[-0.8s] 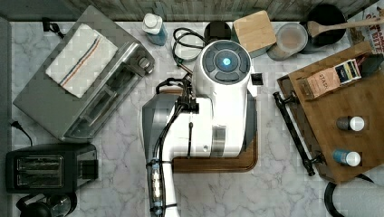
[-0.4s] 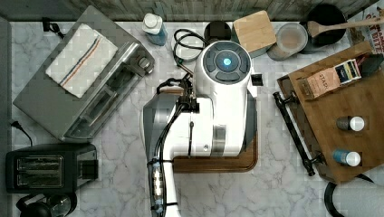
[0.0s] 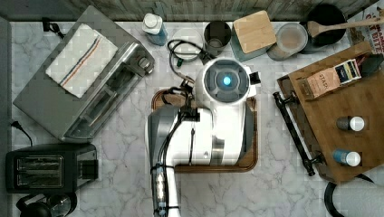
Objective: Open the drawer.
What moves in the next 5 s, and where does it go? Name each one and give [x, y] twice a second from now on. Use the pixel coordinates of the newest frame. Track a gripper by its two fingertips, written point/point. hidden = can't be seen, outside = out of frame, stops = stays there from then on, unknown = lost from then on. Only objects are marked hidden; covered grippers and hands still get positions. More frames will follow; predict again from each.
gripper: [221, 105]/[195, 90] [228, 122]/[200, 123] [244, 122]/[218, 130] [268, 122]/[243, 133] [293, 121]/[266, 131] [303, 122]/[277, 132] [298, 128]/[274, 138] [308, 125]/[283, 133] [303, 132]/[278, 140] [308, 129]/[283, 136] [305, 130]/[280, 136]

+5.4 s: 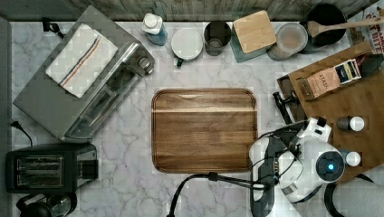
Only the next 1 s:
wooden drawer with black handle: [301, 129] [295, 132] [292, 134]
gripper: [302, 132]/[278, 139] [299, 136]/[276, 144] [285, 142]/[264, 153]

